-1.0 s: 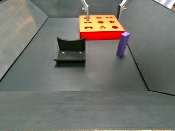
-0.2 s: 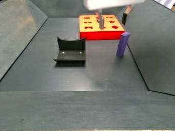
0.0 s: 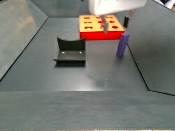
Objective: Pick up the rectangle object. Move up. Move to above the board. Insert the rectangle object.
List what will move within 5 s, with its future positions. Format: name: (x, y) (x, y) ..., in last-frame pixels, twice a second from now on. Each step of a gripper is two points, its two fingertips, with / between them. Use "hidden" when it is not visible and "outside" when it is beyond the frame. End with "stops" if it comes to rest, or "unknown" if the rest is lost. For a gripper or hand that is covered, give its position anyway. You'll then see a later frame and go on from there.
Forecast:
purple rectangular block: (123, 45) (123, 45) (123, 45) (124, 44) (123, 43) (123, 38) (132, 28) (141, 18) (148, 10) hidden hidden
gripper: (107, 32)/(124, 28) (118, 40)/(131, 33) (117, 45)/(129, 38) (120, 43)/(126, 40) (119, 42)/(125, 39) (120, 37)/(125, 34) (126, 29)/(132, 26) (139, 16)/(145, 14) outside outside outside

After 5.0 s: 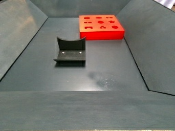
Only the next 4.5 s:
purple rectangular block: hidden hidden hidden (86, 0) (84, 4) (86, 7) (87, 9) (88, 11) (90, 14) (91, 16)
gripper: outside outside outside outside outside (82, 2)/(88, 3) (83, 6)/(90, 6) (83, 6)/(90, 6) (86, 10)/(92, 10) (87, 15)/(93, 15)

